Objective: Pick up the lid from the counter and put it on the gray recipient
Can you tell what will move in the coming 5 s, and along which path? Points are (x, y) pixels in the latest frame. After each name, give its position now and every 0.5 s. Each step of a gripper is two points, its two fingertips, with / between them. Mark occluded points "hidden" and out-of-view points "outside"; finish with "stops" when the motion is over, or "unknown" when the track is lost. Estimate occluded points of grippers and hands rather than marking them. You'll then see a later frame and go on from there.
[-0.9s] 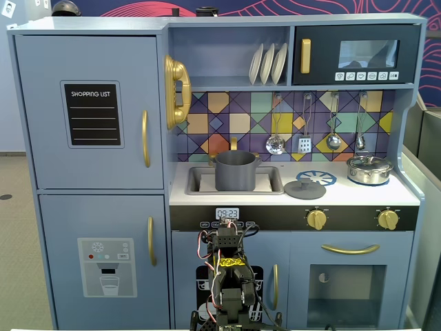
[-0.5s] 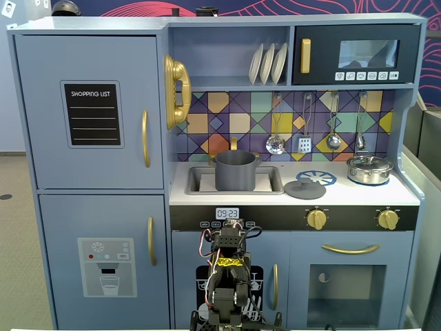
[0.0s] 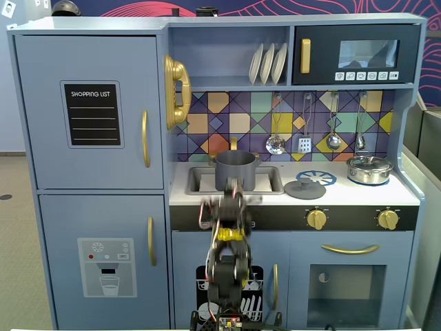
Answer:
gray pot lid: (305, 188) (305, 188) (305, 188) (305, 188) (305, 188) (305, 188) (305, 188) (301, 179) (294, 163) (287, 148) (270, 150)
black robot gripper: (232, 205)/(238, 205) (255, 162)/(271, 165) (274, 169)/(292, 169) (288, 177)/(306, 174) (293, 182)/(310, 179) (297, 182)/(312, 180) (300, 183)/(315, 182) (298, 173)/(310, 173) (291, 157)/(301, 157) (285, 141)/(291, 142) (266, 144)/(273, 145)

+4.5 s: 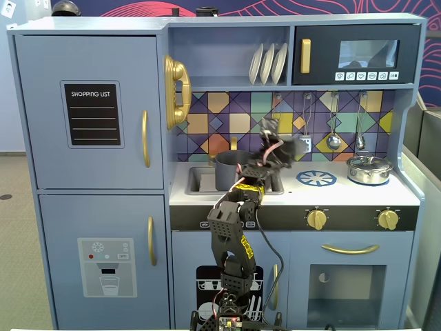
gray pot lid: (287, 148) (270, 150) (252, 153) (238, 155) stops
black robot gripper: (285, 141)/(291, 142) (266, 144)/(273, 145) (248, 147)/(255, 147) (234, 149)/(241, 149) (234, 150)/(245, 150) (234, 150)/(248, 151) (228, 166)/(241, 167) (228, 215)/(235, 215) (230, 243)/(234, 243) (229, 247)/(234, 247) (228, 250)/(233, 250)

